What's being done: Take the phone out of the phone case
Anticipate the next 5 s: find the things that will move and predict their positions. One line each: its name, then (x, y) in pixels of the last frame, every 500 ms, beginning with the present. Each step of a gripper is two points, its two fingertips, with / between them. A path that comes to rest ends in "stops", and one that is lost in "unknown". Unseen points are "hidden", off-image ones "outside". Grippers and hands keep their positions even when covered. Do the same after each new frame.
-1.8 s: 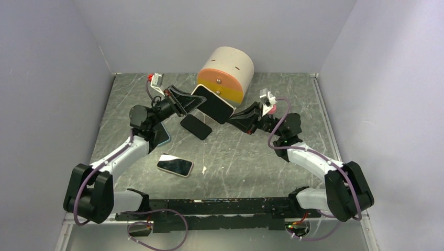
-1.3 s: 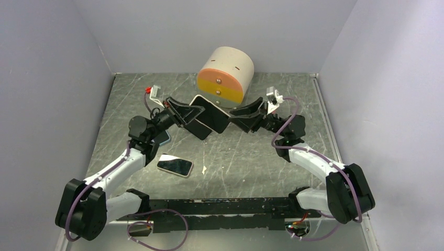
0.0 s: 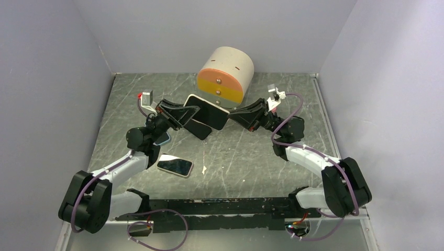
black phone: (207, 112) (208, 118) (209, 124) (209, 126) (208, 122) (208, 122) (207, 122) stops
beige phone case: (207, 112) (208, 118) (209, 124) (209, 126) (208, 122) (208, 121) (207, 122) stops
robot's left gripper: (199, 105)/(199, 106) (199, 110)/(199, 111) (206, 120)/(205, 122) (207, 122)/(207, 124) (208, 114)/(208, 115) (210, 113)/(210, 114) (213, 115)/(213, 116) (214, 113)/(214, 115) (216, 115)/(216, 116) (215, 111)/(215, 112) (210, 111)/(211, 111)
robot's right gripper: (228, 113)/(228, 113) (227, 118)/(227, 117) (230, 135)/(230, 134) (229, 134)/(228, 133) (226, 129)/(226, 128) (225, 131)/(225, 130) (220, 138)/(219, 137) (220, 133)/(220, 132) (220, 125)/(220, 124) (221, 128)/(221, 126) (222, 129)/(228, 116)

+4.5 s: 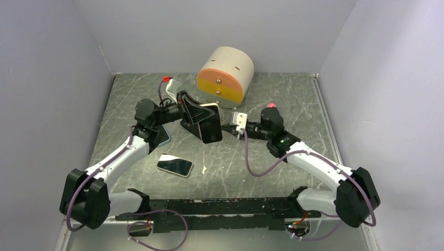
black phone: (210, 123) (209, 125) (204, 123) (201, 124) (202, 123) (202, 121) (200, 119) (199, 119) (199, 119) (200, 119) (203, 121)
beige phone case: (210, 123) (209, 125) (204, 123) (201, 124) (202, 123) (202, 121) (200, 119) (199, 119) (199, 119) (200, 119) (203, 121)
robot's left gripper: (215, 111)/(215, 112) (211, 111)/(212, 112) (203, 109)/(204, 109) (197, 111)/(198, 110) (199, 108)/(200, 108) (200, 107)/(200, 107) (199, 104)/(199, 104) (197, 104)/(197, 104) (196, 103)/(196, 103) (197, 103)/(197, 103) (200, 105)/(201, 106)
robot's right gripper: (220, 128)/(221, 126) (222, 129)/(228, 116) (217, 146)/(224, 131) (216, 135)/(225, 125) (217, 130)/(222, 126) (215, 132)/(218, 129) (215, 131)/(217, 128) (215, 133)/(217, 129) (215, 134)/(217, 130) (214, 132)/(216, 128) (212, 129)/(212, 127)

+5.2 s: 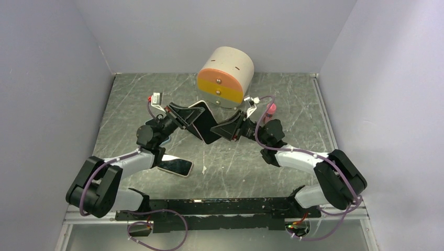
black phone: (205, 122) (211, 123) (222, 133) (225, 138) (226, 134) (226, 130) (226, 129) (226, 128) (226, 129) (224, 129) (223, 140)
beige phone case: (205, 122) (211, 123) (222, 133) (225, 138) (226, 134) (226, 130) (226, 129) (226, 128) (226, 128) (224, 128) (214, 116)
robot's left gripper: (204, 107)/(204, 107) (211, 109)/(211, 109) (220, 118)/(221, 118) (214, 130)/(219, 130) (211, 135)/(217, 136) (212, 138)/(217, 138) (213, 138)/(218, 139) (217, 138)/(220, 140) (222, 135)/(224, 136) (222, 133)/(222, 133) (211, 122)/(212, 122)
robot's right gripper: (210, 129)/(211, 127) (212, 127)/(213, 126) (222, 136)/(222, 135) (226, 141)/(227, 141) (228, 134)/(228, 134) (227, 131)/(228, 131) (228, 131)/(228, 131) (228, 131)/(228, 131) (226, 132)/(227, 132) (226, 133)/(226, 133) (223, 143)/(223, 143)

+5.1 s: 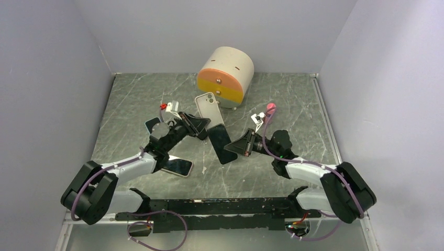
black phone: (222, 144) (240, 132) (243, 129) (240, 125) stops
beige phone case: (210, 112) (201, 117) (203, 124) (203, 126) (204, 127) (206, 130) (208, 132) (210, 133) (211, 133) (243, 134) (268, 138)
small bottle with pink cap: (269, 114) (269, 114) (270, 114) (270, 109) (269, 105) (273, 104) stops
robot's left gripper: (208, 119)/(209, 119) (199, 123)/(200, 123) (201, 130)/(201, 130) (201, 131)/(202, 131) (201, 133)/(202, 133) (203, 135)/(204, 135) (205, 135)/(206, 135) (207, 135)/(208, 135) (205, 137)/(208, 137) (190, 135)/(201, 135) (176, 139)/(191, 138)
robot's right gripper: (224, 146)/(225, 146) (241, 135)/(242, 135) (243, 131)/(244, 132) (239, 125)/(241, 126) (239, 127)/(246, 129) (239, 127)/(250, 129) (216, 136)/(226, 132) (216, 133)/(220, 131) (220, 134)/(221, 134) (250, 137)/(251, 137) (276, 141)/(277, 141)

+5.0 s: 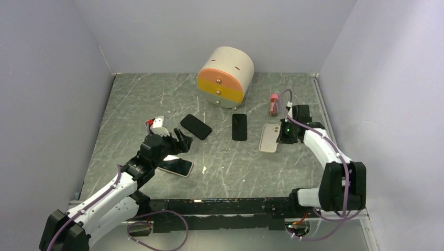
beige phone case: (270, 138) (280, 140) (284, 141) stops
robot's left gripper: (176, 139)/(191, 138) (174, 139)/(189, 138) (174, 139)/(190, 138) (171, 142)/(188, 137) (169, 146)/(185, 138) (174, 136)/(190, 126) (183, 136)/(199, 126) (184, 135)/(197, 123) (185, 127)/(198, 115) (183, 128)/(196, 117) (181, 130)/(194, 119)
robot's right gripper: (278, 141)/(278, 141) (290, 143)/(290, 143) (290, 140)/(300, 140) (254, 131)/(268, 127) (220, 141)/(233, 133) (221, 138)/(236, 128) (237, 130)/(256, 123) (242, 128)/(262, 124) stops

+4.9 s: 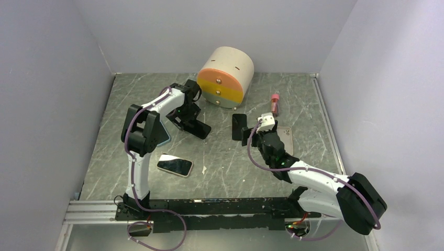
phone in black case: (195, 127) (195, 127) (195, 127) (194, 131) (195, 138) (197, 138) (201, 135) (205, 131) (209, 128) stops
robot's left gripper: (181, 130)/(194, 119) (181, 130)/(193, 119) (182, 131)/(194, 120) (183, 133)/(193, 123) (183, 138)/(194, 128) (185, 138)/(196, 128) (187, 137)/(198, 127) (183, 128)/(196, 120) (183, 122)/(195, 119) (200, 121)/(205, 122) (208, 125)/(208, 126)
robot's right gripper: (242, 129)/(262, 125) (242, 130)/(261, 126) (241, 131)/(260, 126) (230, 134)/(248, 127) (213, 139)/(227, 134) (201, 139)/(213, 134) (201, 141)/(205, 138) (207, 143)/(207, 142) (216, 132)/(217, 131) (218, 133)/(219, 133) (218, 136)/(218, 135)

